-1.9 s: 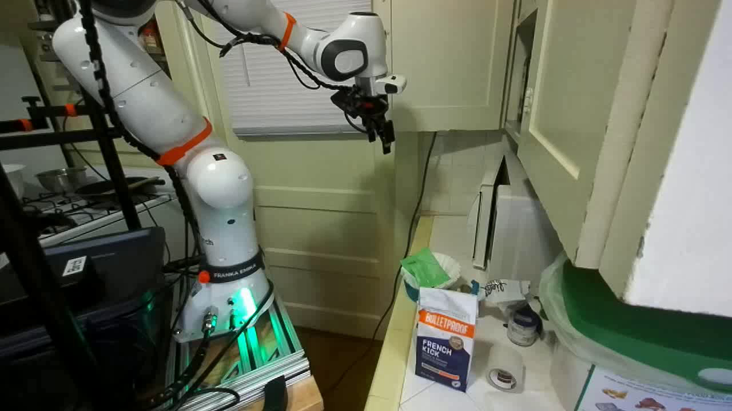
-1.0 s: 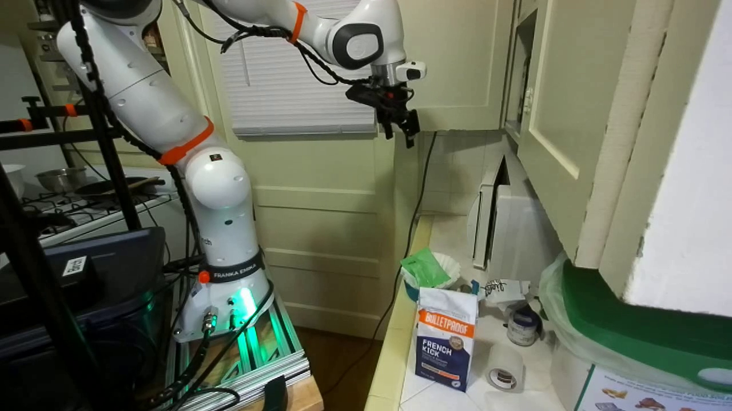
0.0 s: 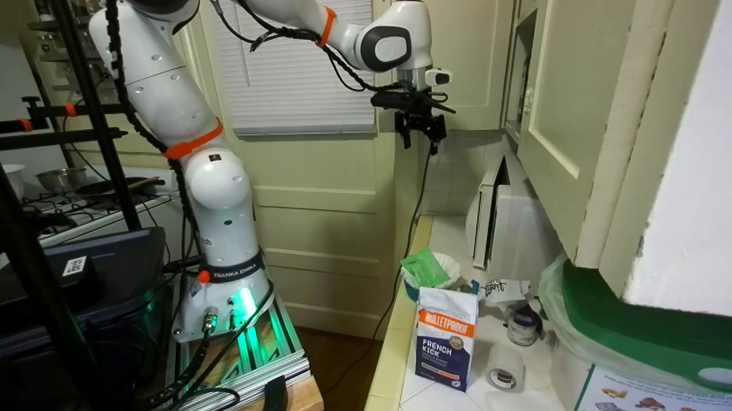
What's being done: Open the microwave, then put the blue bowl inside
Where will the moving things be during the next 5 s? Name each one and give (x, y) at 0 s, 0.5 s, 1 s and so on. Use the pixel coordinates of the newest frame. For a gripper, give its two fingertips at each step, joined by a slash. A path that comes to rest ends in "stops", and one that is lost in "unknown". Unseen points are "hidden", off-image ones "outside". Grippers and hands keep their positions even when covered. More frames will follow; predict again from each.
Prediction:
microwave door: (488, 210) (488, 210) (488, 210) (488, 210) (488, 210) (488, 210) (488, 210) (488, 210) (486, 210) (479, 208) (472, 206)
gripper: (434, 155)/(409, 150) (451, 157)/(423, 156) (471, 163)/(440, 167) (486, 170)/(453, 177) (488, 174)/(457, 181) (491, 171)/(479, 175) (492, 179)/(492, 179) (498, 178)/(498, 179) (497, 182)/(497, 182) (487, 183)/(486, 183) (472, 180)/(472, 180)

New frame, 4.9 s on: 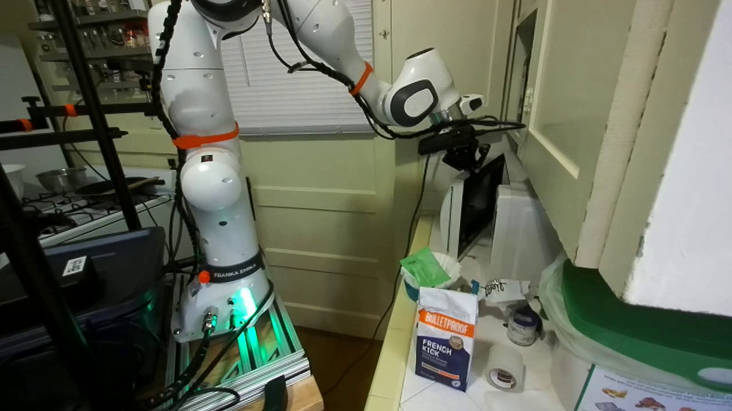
microwave door: (474, 207) (469, 205) (464, 202) (459, 200) (456, 198) (454, 196) stops
gripper: (477, 180)/(476, 180) (464, 182)/(464, 182) (457, 181)/(457, 181) (449, 177)/(449, 177) (443, 177)/(443, 177) (440, 171)/(440, 171) (437, 169)/(437, 169) (434, 170)/(433, 170) (432, 169)/(432, 169) (432, 169)/(432, 169) (439, 162)/(439, 162)

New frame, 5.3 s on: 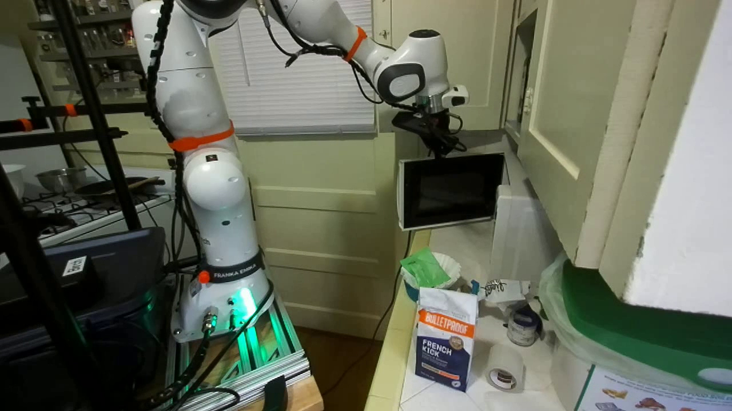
gripper: (442, 163)/(439, 162) (431, 180)/(419, 174) (428, 178)/(415, 169) (423, 190)/(412, 179) (404, 214)/(400, 198) (405, 235)/(401, 217) (408, 248)/(396, 233) (416, 252)/(398, 240) (422, 264)/(401, 251) (427, 271)/(406, 260) (424, 277)/(412, 270)

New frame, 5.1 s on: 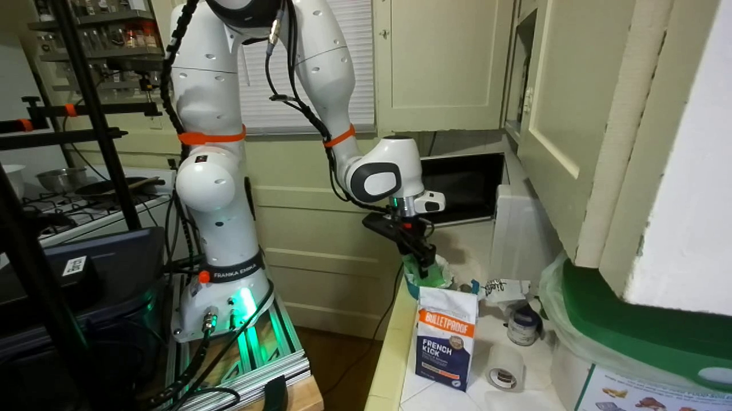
blue bowl with white filter and green packet: (431, 282) (433, 281) (445, 260) (457, 238) (466, 216) (476, 211) (482, 214) (489, 217) (494, 219) stops
gripper: (424, 277)/(413, 271) (424, 276)/(417, 272) (434, 261)/(427, 259) (447, 234)/(439, 234) (456, 213)/(448, 215) (467, 211)/(459, 212) (473, 214)/(465, 216) (479, 216)/(471, 217) (484, 216)/(477, 217) (493, 217)/(485, 218) (498, 215)/(489, 216)

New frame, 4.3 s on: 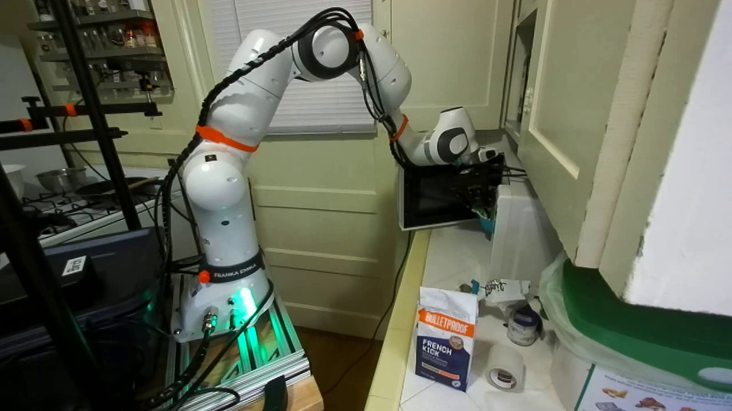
gripper: (489, 217)/(481, 218) (496, 216)/(488, 217) (502, 213)/(486, 214) (507, 213)/(482, 214) (501, 218)/(491, 217) (508, 216)/(492, 216) (509, 217)/(493, 216) (509, 218)/(501, 217) (516, 218)/(496, 215) stops

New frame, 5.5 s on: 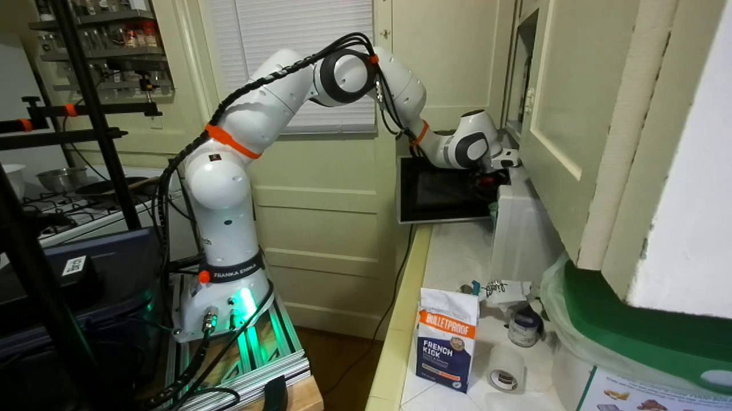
gripper: (513, 218)/(506, 213) (518, 215)/(515, 213) (525, 216)/(519, 212) (528, 214)/(516, 206) (530, 212)/(517, 202) (531, 200)/(525, 196) (517, 198)/(517, 198) (503, 197)/(503, 197) (488, 198)/(488, 197) (466, 201)/(459, 193) (447, 209)/(438, 195)

